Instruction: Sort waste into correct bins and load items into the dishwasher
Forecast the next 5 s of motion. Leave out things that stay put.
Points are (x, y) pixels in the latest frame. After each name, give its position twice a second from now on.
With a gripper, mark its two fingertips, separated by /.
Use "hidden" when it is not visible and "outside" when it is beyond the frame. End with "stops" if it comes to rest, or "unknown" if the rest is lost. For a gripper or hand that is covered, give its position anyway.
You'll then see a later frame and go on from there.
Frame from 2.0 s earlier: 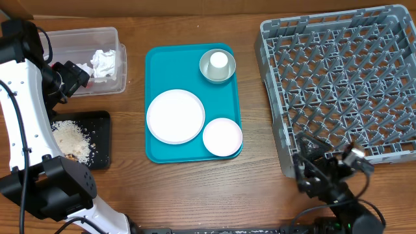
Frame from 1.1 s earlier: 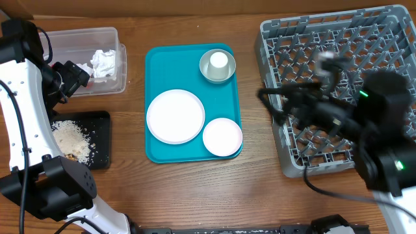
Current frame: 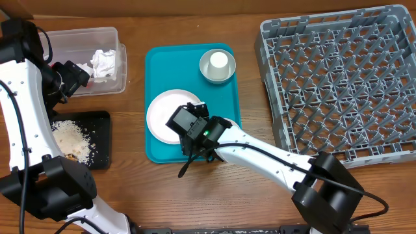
small pink bowl: (222, 136) (222, 136) (222, 135) (253, 100) (285, 66) (311, 40) (314, 45) (318, 50) (325, 56) (326, 66) (325, 66)
robot's right gripper: (190, 141)/(211, 138) (202, 144)/(215, 142) (205, 139)/(206, 139) (227, 84)/(228, 84) (330, 28)/(330, 28) (313, 35)/(313, 35) (316, 36)/(316, 37) (328, 37)/(328, 38) (352, 46)/(352, 51) (376, 33)/(384, 48) (324, 52)/(324, 52)

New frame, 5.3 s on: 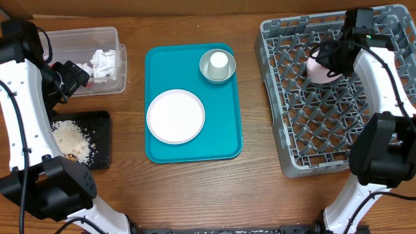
pale pink plate: (176, 116) (176, 116) (176, 116) (176, 116) (176, 116) (176, 116) (176, 120) (205, 102) (252, 66) (300, 31) (303, 40)
robot's right gripper: (327, 62)/(327, 62) (343, 71)/(344, 71) (268, 26)/(296, 34) (201, 68)/(230, 66) (186, 83)/(214, 77) (189, 111)/(209, 107) (204, 118)/(205, 117) (219, 90)/(219, 90) (335, 22)/(335, 22) (340, 32)/(340, 32) (330, 39)/(333, 40)

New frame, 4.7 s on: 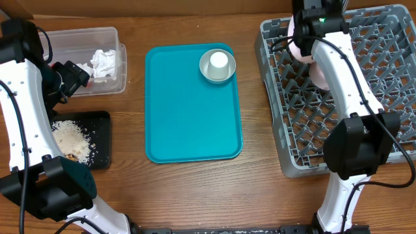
white cup: (218, 65) (218, 65) (218, 65) (218, 65) (218, 65) (218, 65) (218, 65) hidden hidden (407, 62) (386, 81)
robot's right gripper: (340, 38)/(340, 38) (304, 42)/(332, 45) (252, 12)/(288, 22) (215, 49)/(243, 54) (207, 58)/(236, 61) (204, 62)/(230, 64) (207, 61)/(230, 62) (215, 59)/(231, 60) outside/(311, 4) outside (391, 60)/(410, 80)

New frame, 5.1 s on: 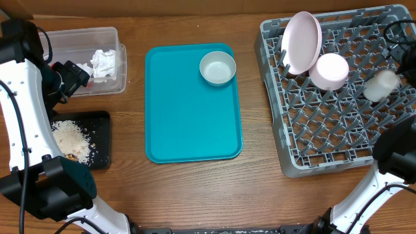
grey bowl: (218, 68) (218, 68) (218, 68) (218, 68) hidden hidden (218, 83) (218, 83) (220, 83) (227, 81) (298, 54)
robot's right gripper: (388, 59)/(410, 81) (385, 46)/(405, 71) (287, 24)/(315, 34) (202, 61)/(228, 57) (198, 86)/(219, 79) (208, 93)/(211, 92) (206, 71)/(206, 71) (202, 83)/(214, 79) (208, 98)/(211, 96) (211, 85)/(211, 85) (280, 47)/(281, 47)

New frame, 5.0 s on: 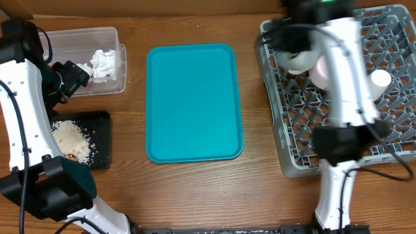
pale pink plate: (302, 43) (302, 43) (302, 43) (300, 46) (298, 50) stops
grey bowl: (298, 54) (350, 62) (330, 84) (323, 93) (324, 94) (324, 95) (324, 96) (324, 96) (325, 101) (333, 102) (339, 97)
robot's right gripper: (280, 47)/(281, 47) (338, 56)/(338, 56) (316, 78)/(316, 78) (331, 87)/(331, 87) (338, 86)/(339, 96) (354, 93)/(356, 103) (335, 81)/(342, 86) (296, 91)/(310, 94) (302, 100)/(308, 102) (313, 93)/(313, 93) (347, 80)/(347, 80)

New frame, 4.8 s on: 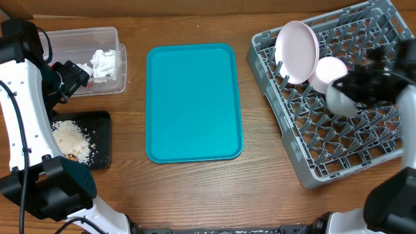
grey bowl: (342, 99) (334, 94) (335, 98) (337, 99) (341, 103) (346, 114) (347, 115) (347, 116) (348, 117) stops
robot's right gripper: (333, 85)/(334, 85) (336, 86)/(336, 86) (338, 89)/(338, 89) (339, 90)/(339, 90) (345, 91)/(346, 93) (368, 112)/(371, 119) (373, 110)/(377, 116) (347, 101)/(349, 102) (350, 111)/(351, 111) (365, 117)/(365, 117) (365, 114)/(365, 114)

